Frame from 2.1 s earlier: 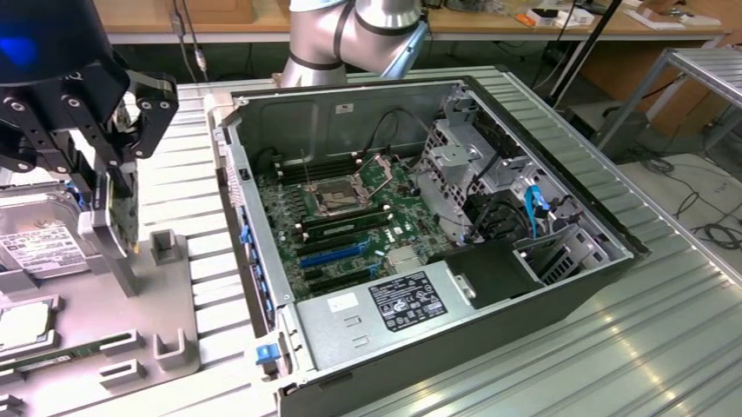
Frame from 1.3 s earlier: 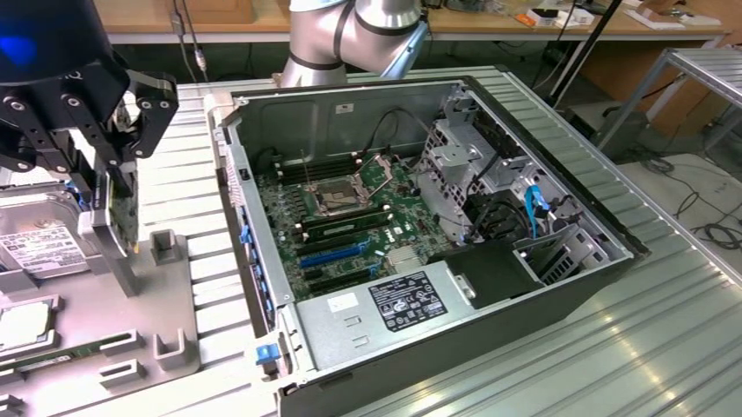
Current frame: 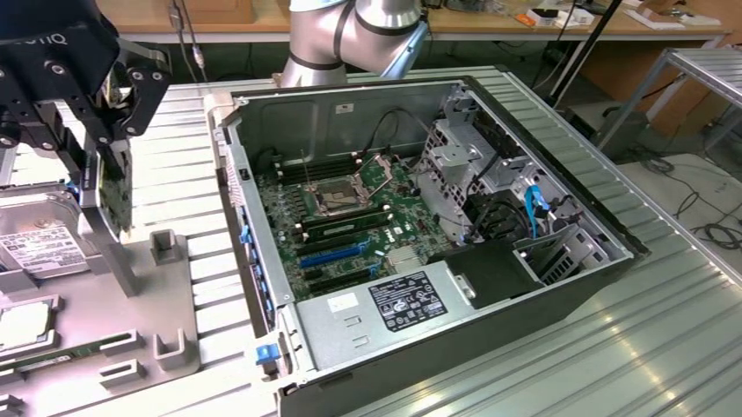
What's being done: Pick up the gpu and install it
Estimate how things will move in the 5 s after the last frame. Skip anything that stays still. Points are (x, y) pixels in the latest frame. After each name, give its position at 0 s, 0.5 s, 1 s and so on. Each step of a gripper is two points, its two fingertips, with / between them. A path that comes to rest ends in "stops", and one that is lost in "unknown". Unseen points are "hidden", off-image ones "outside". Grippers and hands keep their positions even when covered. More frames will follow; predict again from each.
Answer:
graphics card: (106, 178) (103, 174) (103, 171) (104, 170) (109, 170) (114, 170) (119, 169) (124, 168) (129, 167) (134, 166) (139, 165)
gripper: (114, 167)/(87, 170) (112, 161)/(84, 164) (112, 161)/(85, 164) (114, 161)/(87, 164) (117, 160)/(90, 164) (124, 160)/(97, 163) (129, 159)/(103, 162) (135, 158)/(108, 161) (140, 158)/(114, 161) (144, 157)/(118, 160) (149, 156)/(123, 160)

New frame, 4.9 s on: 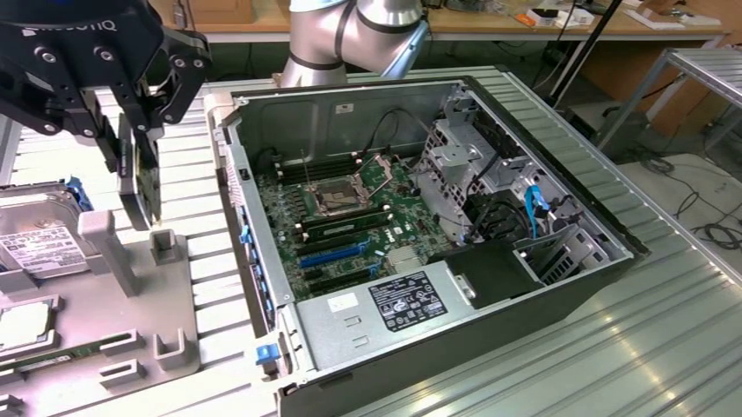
graphics card: (138, 166) (143, 165) (148, 164) (152, 164) (156, 163) (160, 163) (164, 162) (168, 161) (172, 161) (177, 160) (181, 160)
gripper: (148, 157)/(122, 160) (153, 156)/(127, 159) (158, 155)/(133, 158) (162, 155)/(137, 158) (166, 154)/(141, 157) (170, 154)/(145, 157) (174, 153)/(149, 156) (179, 153)/(154, 156) (183, 152)/(158, 155) (187, 152)/(163, 154) (192, 151)/(168, 154)

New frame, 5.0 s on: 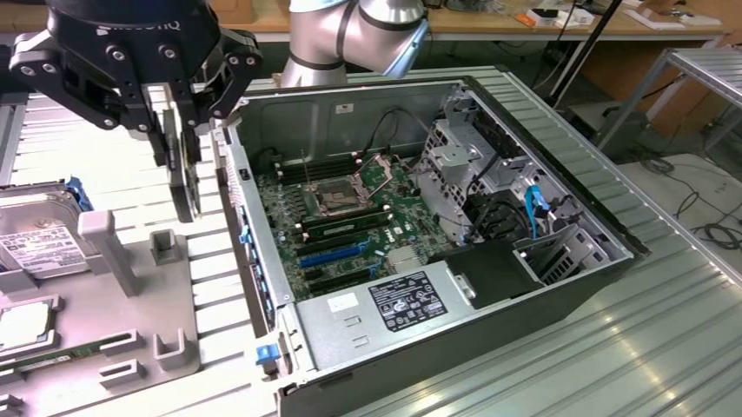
graphics card: (181, 160) (186, 159) (192, 158) (197, 157) (203, 156) (208, 156) (212, 155) (217, 154) (221, 154) (227, 153) (233, 152)
gripper: (192, 151)/(168, 154) (197, 150)/(174, 153) (202, 150)/(179, 153) (207, 149)/(183, 152) (213, 148)/(190, 151) (218, 148)/(195, 150) (223, 147)/(200, 150) (228, 147)/(205, 149) (232, 146)/(210, 149) (236, 146)/(214, 148) (243, 145)/(221, 147)

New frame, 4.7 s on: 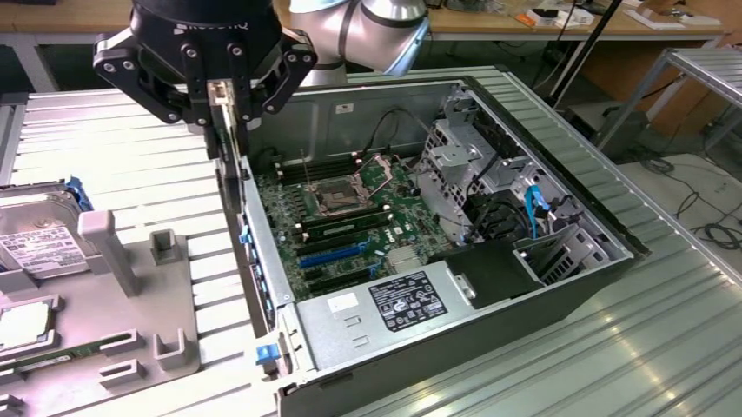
graphics card: (230, 153) (236, 152) (242, 151) (249, 151) (255, 150) (260, 149) (265, 148) (272, 147) (278, 147) (284, 146) (289, 146)
gripper: (239, 145)/(217, 148) (245, 144)/(223, 147) (252, 144)/(230, 146) (258, 143)/(236, 145) (265, 142)/(244, 144) (270, 141)/(249, 144) (276, 140)/(255, 143) (281, 140)/(261, 142) (286, 139)/(266, 141) (292, 138)/(272, 141) (297, 138)/(277, 140)

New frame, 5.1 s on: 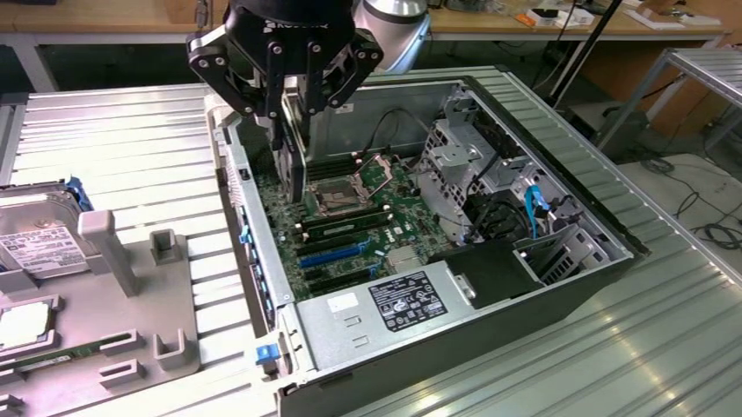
graphics card: (290, 146) (297, 145) (301, 144) (307, 144) (313, 143) (318, 143) (323, 142) (329, 141) (334, 141) (338, 140) (343, 140)
gripper: (298, 138)/(278, 140) (303, 137)/(284, 139) (309, 136)/(290, 138) (314, 136)/(295, 138) (319, 135)/(301, 137) (326, 134)/(307, 136) (331, 133)/(313, 136) (336, 133)/(318, 135) (340, 132)/(322, 134) (344, 132)/(326, 134) (348, 131)/(330, 133)

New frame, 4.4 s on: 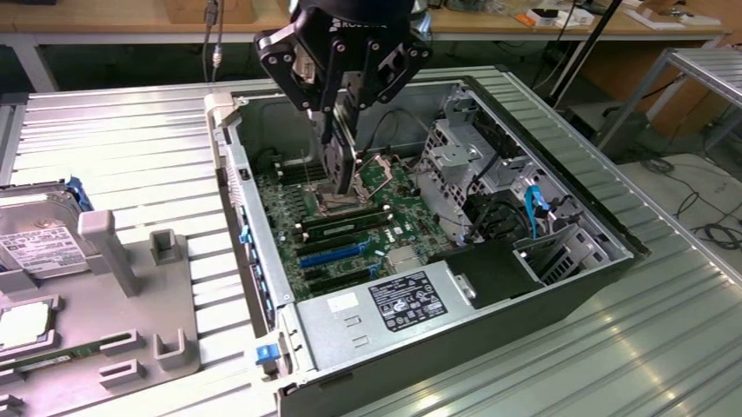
graphics card: (337, 140) (342, 140) (346, 139) (351, 139) (355, 139) (359, 138) (363, 137) (368, 137) (373, 136) (377, 136) (381, 135)
gripper: (343, 132)/(325, 134) (347, 131)/(329, 133) (353, 131)/(336, 133) (357, 130)/(339, 132) (362, 129)/(345, 131) (366, 129)/(349, 131) (370, 129)/(353, 131) (374, 128)/(358, 130) (380, 127)/(363, 129) (385, 127)/(369, 128) (390, 126)/(374, 128)

